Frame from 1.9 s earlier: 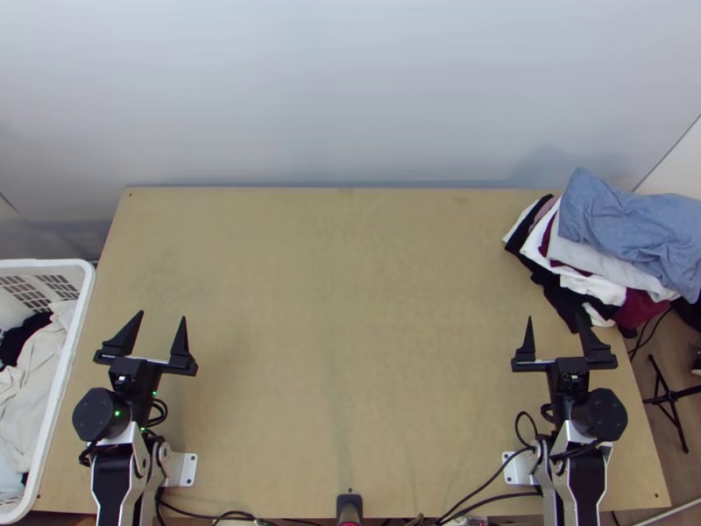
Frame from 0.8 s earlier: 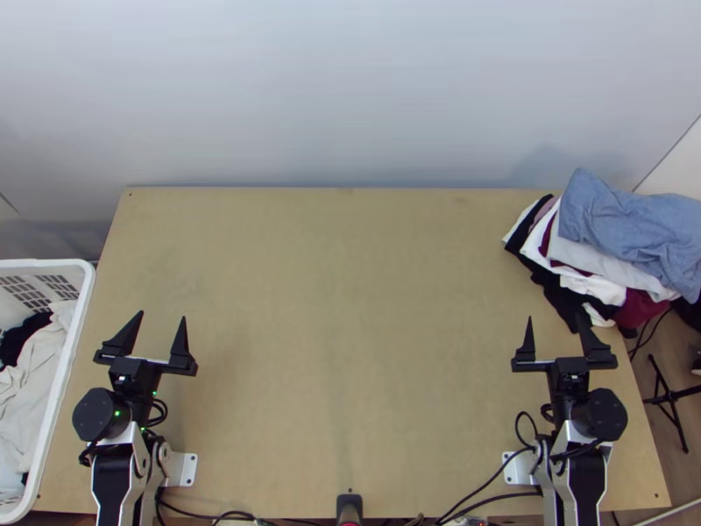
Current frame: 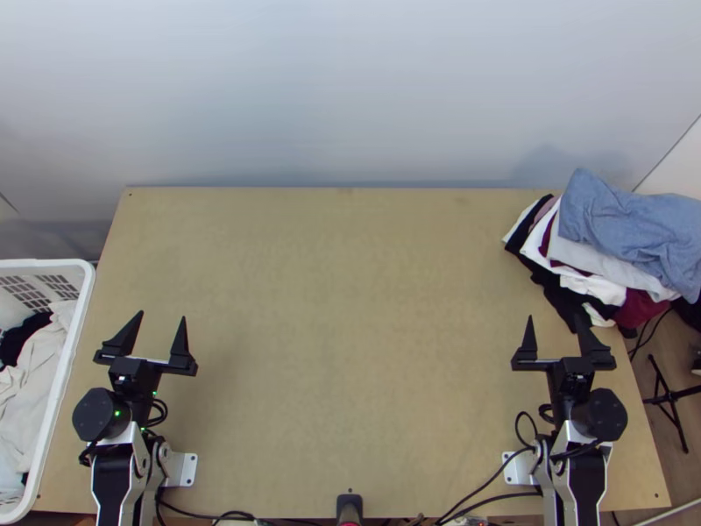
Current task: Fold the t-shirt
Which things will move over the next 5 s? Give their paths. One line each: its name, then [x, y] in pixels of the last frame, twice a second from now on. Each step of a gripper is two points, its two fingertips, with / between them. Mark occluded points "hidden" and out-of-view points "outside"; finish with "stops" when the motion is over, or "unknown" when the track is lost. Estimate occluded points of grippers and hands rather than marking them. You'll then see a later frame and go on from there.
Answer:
robot's left gripper: [150, 314]/[192, 321] [153, 314]/[194, 321] [160, 315]/[199, 322] [171, 314]/[208, 325] [136, 286]/[178, 291] [33, 270]/[75, 263] outside/[38, 329] [7, 349]/[41, 334] [29, 347]/[60, 333] [55, 335]/[82, 324] [76, 332]/[79, 330]
robot's right gripper: [526, 315]/[575, 314] [526, 315]/[574, 314] [524, 314]/[571, 315] [514, 316]/[560, 313] [537, 287]/[590, 286] [552, 205]/[611, 205] [520, 199]/[579, 198] [518, 203]/[577, 202] [522, 205]/[581, 204] [530, 205]/[590, 203] [530, 200]/[590, 198]

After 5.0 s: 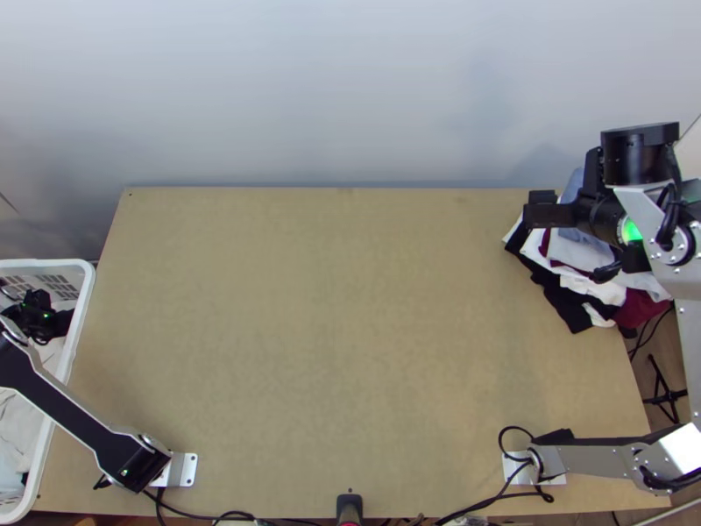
white printed t-shirt: [26, 388] [31, 331] [36, 274] [208, 261] [304, 305] [319, 321] stops
robot's left gripper: [75, 332]/[81, 330] [35, 315]/[35, 315] [2, 192]/[2, 192] [224, 187]/[224, 187] [366, 269]/[389, 278] [305, 267]/[339, 289] [209, 292]/[242, 304] [194, 268]/[227, 274] [186, 259]/[218, 267] [201, 270]/[204, 271] [192, 279]/[198, 281]
robot's right gripper: [530, 201]/[590, 198] [525, 193]/[585, 190] [542, 198]/[604, 197] [585, 254]/[648, 262] [612, 300]/[672, 317] [582, 325]/[639, 339] [509, 330]/[556, 328] [463, 318]/[505, 308] [457, 319]/[497, 307] [454, 317]/[493, 306] [447, 314]/[486, 303]

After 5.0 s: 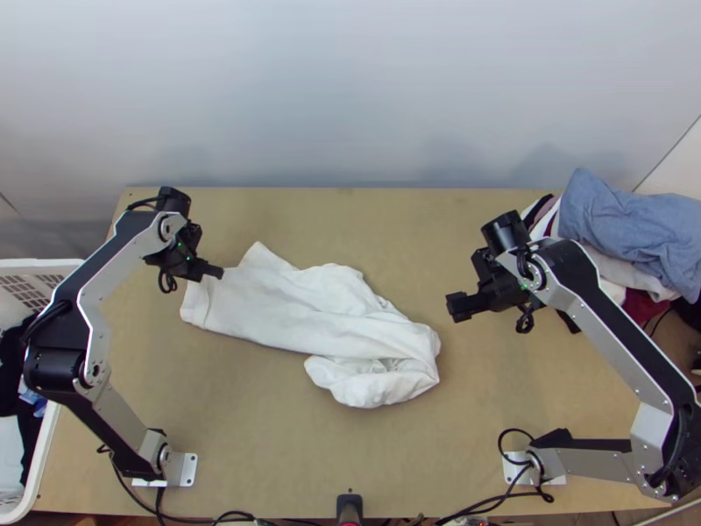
white printed t-shirt: [320, 323] [320, 323] [320, 323] [320, 323] [318, 322] [315, 323] [310, 326] [304, 328] [304, 324] [314, 301] [312, 305]
robot's left gripper: [192, 279]/[198, 281] [182, 265]/[211, 273] [192, 277]/[218, 284] [203, 285]/[203, 285] [178, 280]/[178, 280] [157, 286]/[157, 286] [143, 299]/[143, 299] [134, 304]/[134, 304] [131, 303]/[131, 303] [112, 274]/[112, 274] [85, 261]/[85, 261]
robot's right gripper: [447, 314]/[486, 303] [442, 316]/[480, 304] [434, 319]/[472, 306] [416, 329]/[451, 318] [402, 317]/[434, 310] [398, 318]/[427, 314] [357, 305]/[385, 296] [345, 317]/[364, 309] [347, 308]/[347, 307] [387, 224]/[388, 224] [427, 288]/[428, 288]

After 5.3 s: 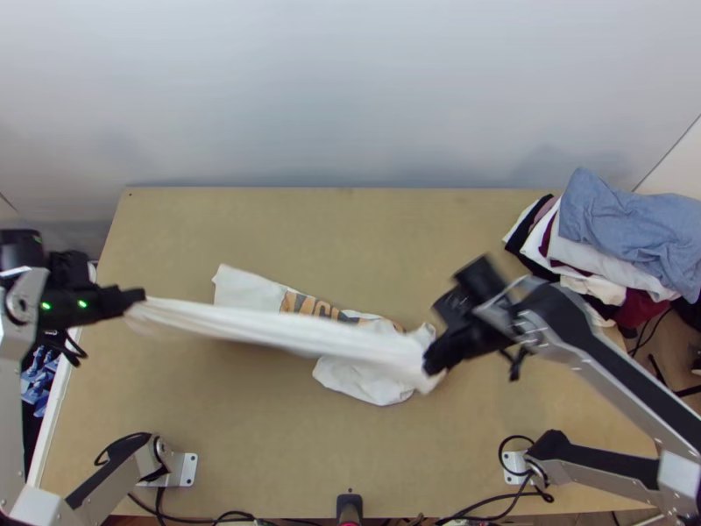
white printed t-shirt: [301, 331] [300, 349] [306, 356] [310, 358] [310, 358] [314, 339] [301, 277] [278, 232] [320, 280] [336, 315] [321, 329]
robot's left gripper: [122, 303]/[122, 303] [186, 327]/[186, 327] [207, 342]/[207, 342] [202, 334]/[202, 334] [202, 324]/[202, 324] [185, 311]/[185, 311] [79, 224]/[79, 224] outside outside outside [176, 232]/[176, 232]
robot's right gripper: [428, 359]/[428, 359] [387, 408]/[388, 408] [372, 446]/[388, 411] [405, 416]/[425, 387] [398, 402]/[413, 382] [402, 368]/[402, 367] [456, 211]/[456, 210] [525, 144]/[526, 144] [623, 173]/[624, 172] [604, 219]/[605, 218] [463, 241]/[464, 241]

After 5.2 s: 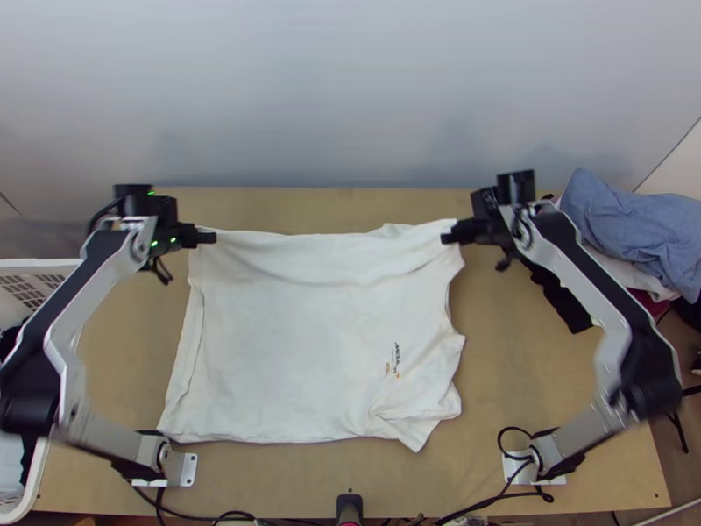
robot's left gripper: [195, 234]/[195, 234] [197, 233]/[197, 233] [179, 254]/[179, 254] [183, 292]/[183, 292] [187, 314]/[187, 314] [163, 303]/[196, 316] [159, 296]/[191, 320] [194, 350]/[210, 384] [202, 381]/[209, 419] [209, 390]/[214, 426] [212, 398]/[217, 433]
robot's right gripper: [451, 229]/[452, 229] [436, 219]/[436, 219] [431, 243]/[431, 243] [441, 289]/[441, 289] [442, 309]/[443, 309] [433, 318]/[463, 309] [446, 333]/[480, 321] [440, 379]/[470, 360] [437, 387]/[465, 367] [431, 385]/[458, 366] [427, 382]/[453, 364]

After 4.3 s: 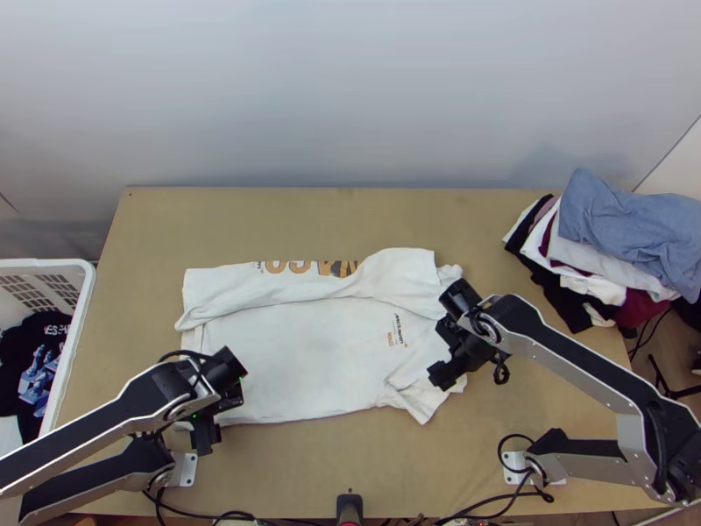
white printed t-shirt: [319, 336] [318, 337] [318, 338] [318, 337] [317, 326] [316, 308] [320, 297] stops
robot's left gripper: [207, 389]/[213, 427] [212, 393]/[217, 429] [220, 412]/[222, 428] [235, 423]/[235, 423] [217, 378]/[217, 378] [213, 314]/[213, 314] [232, 290]/[232, 290] [223, 282]/[224, 290] [180, 224]/[196, 253] [194, 234]/[216, 259] [228, 282]/[234, 288]
robot's right gripper: [434, 385]/[461, 366] [428, 383]/[455, 364] [429, 376]/[444, 365] [439, 366]/[440, 366] [445, 353]/[446, 352] [447, 305]/[449, 304] [454, 296]/[456, 295] [442, 283]/[455, 281] [445, 276]/[473, 274] [468, 253]/[499, 252] [441, 253]/[444, 252]

